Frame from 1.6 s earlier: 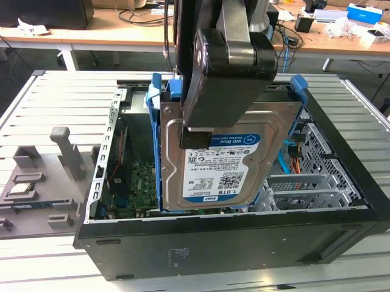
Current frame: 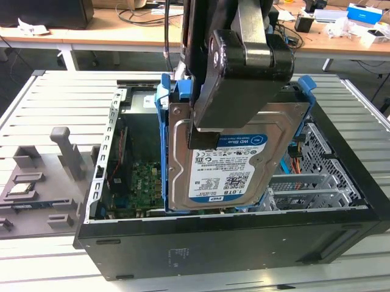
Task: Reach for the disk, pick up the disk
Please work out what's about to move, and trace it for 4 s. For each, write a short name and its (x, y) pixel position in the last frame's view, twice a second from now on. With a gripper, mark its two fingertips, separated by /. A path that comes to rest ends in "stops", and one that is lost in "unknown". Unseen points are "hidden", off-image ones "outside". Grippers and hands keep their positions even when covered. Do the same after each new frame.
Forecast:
hard disk in blue caddy: (229, 151) (238, 147) (248, 144) (257, 140) (269, 137) (287, 135) (305, 132) (318, 135) (331, 139)
gripper: (196, 122)/(200, 147) (202, 120)/(207, 143) (218, 115)/(224, 137) (230, 113)/(236, 134) (241, 112)/(248, 131) (259, 108)/(267, 125) (284, 108)/(293, 124) (306, 114)/(316, 129) (319, 119)/(329, 134)

